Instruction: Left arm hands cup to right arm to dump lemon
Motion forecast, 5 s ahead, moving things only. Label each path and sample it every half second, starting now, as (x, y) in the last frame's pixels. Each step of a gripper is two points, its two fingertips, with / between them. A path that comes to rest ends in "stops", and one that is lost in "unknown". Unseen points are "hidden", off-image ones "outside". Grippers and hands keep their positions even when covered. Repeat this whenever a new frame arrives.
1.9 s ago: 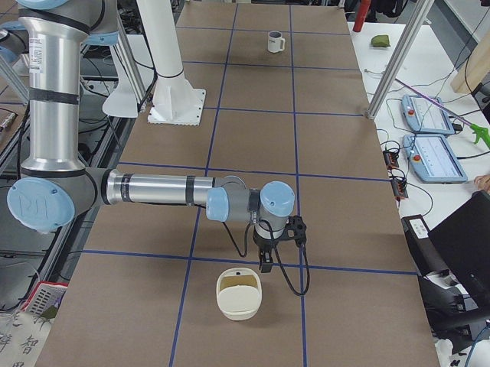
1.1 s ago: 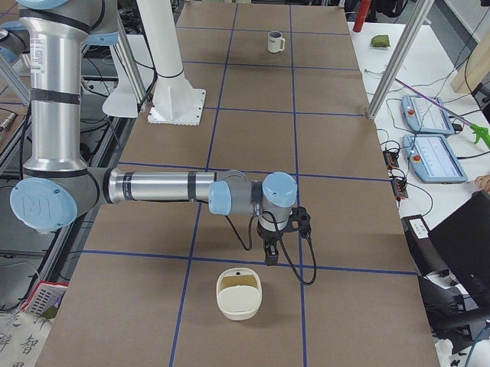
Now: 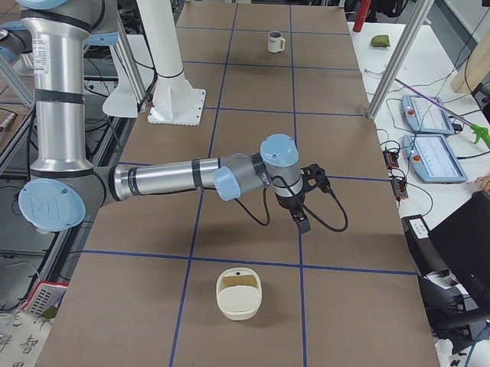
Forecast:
white mug: (276, 42) (276, 42) (276, 42) (276, 42) (276, 42) (276, 42) (278, 41) (282, 37) (289, 35) (301, 33) (312, 32)
robot's left gripper: outside outside (280, 12)/(278, 18) (276, 21)/(275, 28) (275, 28)/(274, 34) (276, 33)/(275, 36) (276, 34)/(276, 34) (275, 31)/(275, 31) (291, 25)/(291, 25) (303, 22)/(303, 22) (308, 25)/(308, 25)
robot's right gripper: (291, 208)/(303, 230) (293, 194)/(307, 215) (292, 182)/(304, 202) (291, 179)/(304, 198) (291, 180)/(303, 199) (291, 180)/(303, 200) (291, 180)/(303, 200) (293, 176)/(307, 195) (310, 159)/(327, 174) (322, 130)/(339, 141) (318, 98)/(333, 107)

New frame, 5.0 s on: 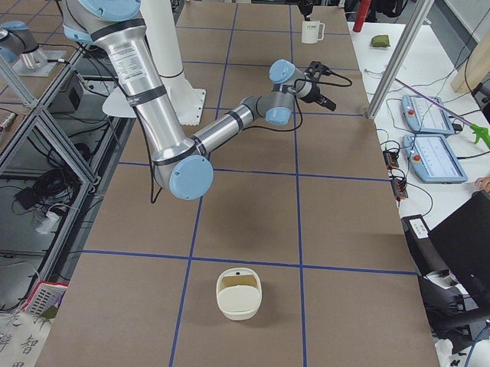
white mug: (312, 31) (311, 43) (308, 52) (304, 59) (301, 64) (298, 67) (296, 68) (294, 69) (292, 69) stops
robot's left gripper: (307, 24)/(308, 24) (306, 36)/(307, 36) (301, 48)/(302, 48) (299, 53)/(299, 53) (294, 58)/(294, 58) (292, 59)/(293, 59) (290, 60)/(290, 60) (289, 61)/(289, 61) (287, 61)/(287, 61) (284, 60)/(284, 60) (282, 60)/(283, 60)
robot's right gripper: (318, 101)/(334, 109) (309, 83)/(321, 90) (297, 72)/(309, 75) (289, 70)/(302, 71) (283, 69)/(295, 70) stops

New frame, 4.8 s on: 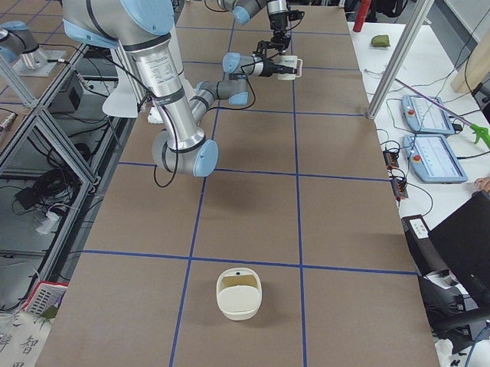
white mug: (289, 67) (289, 70) (290, 74) (302, 82) (302, 91) (301, 100) (293, 117) (279, 147) (263, 184) (250, 210) (240, 224)
yellow lemon: hidden hidden hidden hidden hidden hidden hidden hidden hidden (245, 211) (236, 227)
robot's left gripper: (283, 60)/(283, 60) (281, 60)/(284, 60) (286, 44)/(294, 44) (292, 33)/(296, 36) (294, 22)/(293, 28) (296, 10)/(292, 16) (298, 5)/(294, 12) stops
robot's right gripper: (285, 71)/(296, 72) (285, 73)/(295, 77) (285, 75)/(295, 80) (298, 82)/(306, 90) (306, 91)/(313, 99) (301, 100)/(307, 112) (289, 112)/(294, 126) (276, 143)/(281, 161) (264, 175)/(267, 197) (247, 203)/(250, 227) (235, 218)/(237, 241)

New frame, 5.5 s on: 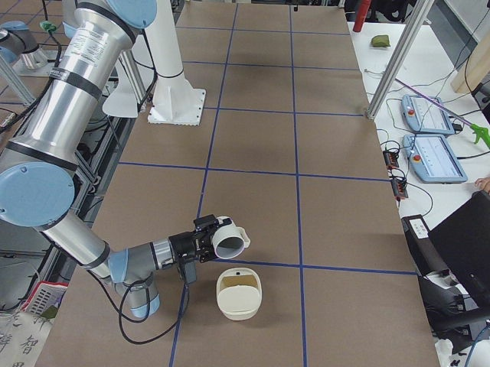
white mug: (230, 239) (232, 239) (234, 239) (235, 241) (234, 244) (233, 246) (233, 245) (232, 243) (232, 242) (234, 251) (233, 247)
yellow lemon: (227, 242) hidden hidden hidden hidden hidden (234, 270) hidden hidden hidden hidden
robot's right gripper: (232, 221)/(233, 241) (236, 222)/(235, 236) (242, 224)/(241, 233) (242, 233)/(240, 237) (242, 240)/(241, 238) (242, 243)/(240, 237) (240, 243)/(239, 234) (238, 243)/(239, 231) (239, 242)/(239, 230) (241, 250)/(242, 241) (245, 242)/(245, 231)

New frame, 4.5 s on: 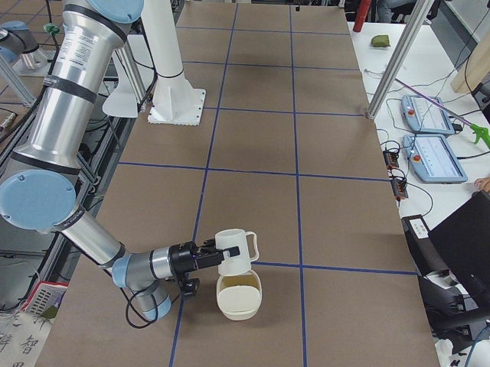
white mug: (234, 252) (233, 246) (232, 240) (230, 237) (226, 235) (223, 239) (219, 242) (221, 244) (232, 244) (243, 245) (268, 211)
robot's right gripper: (242, 250)/(242, 240) (245, 241)/(245, 230) (241, 239)/(240, 222) (237, 240)/(237, 225) (230, 225)/(232, 225) (219, 208)/(225, 224) (217, 213)/(223, 236) (220, 233)/(225, 259) (227, 246)/(232, 271) (242, 242)/(248, 264) (265, 212)/(273, 231)

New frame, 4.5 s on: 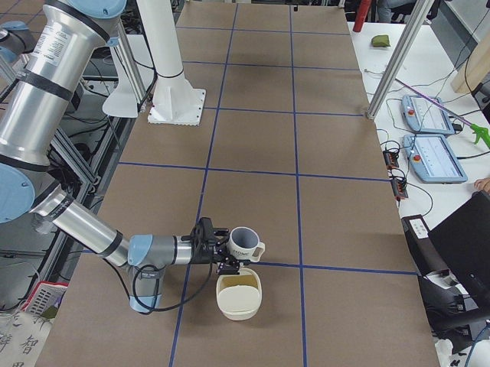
white mug: (244, 245) (270, 207) (296, 170) (322, 133) (318, 118) (313, 104) (310, 96) (307, 91) (305, 86) stops
robot's left gripper: (299, 5)/(295, 12) (299, 5)/(295, 12) (299, 5)/(294, 12) (300, 5)/(297, 12) (305, 16)/(303, 22) (306, 29)/(308, 33) (306, 40)/(310, 43) (306, 52)/(313, 54) (300, 64)/(307, 66) (299, 69)/(303, 70) (296, 72)/(299, 73)
robot's right gripper: (244, 240)/(251, 261) (267, 207)/(275, 226) (298, 164)/(308, 179) (315, 132)/(326, 144) (309, 113)/(320, 122) (306, 102)/(317, 110) (308, 98)/(317, 105) (302, 91)/(312, 96) (300, 87)/(309, 91) stops

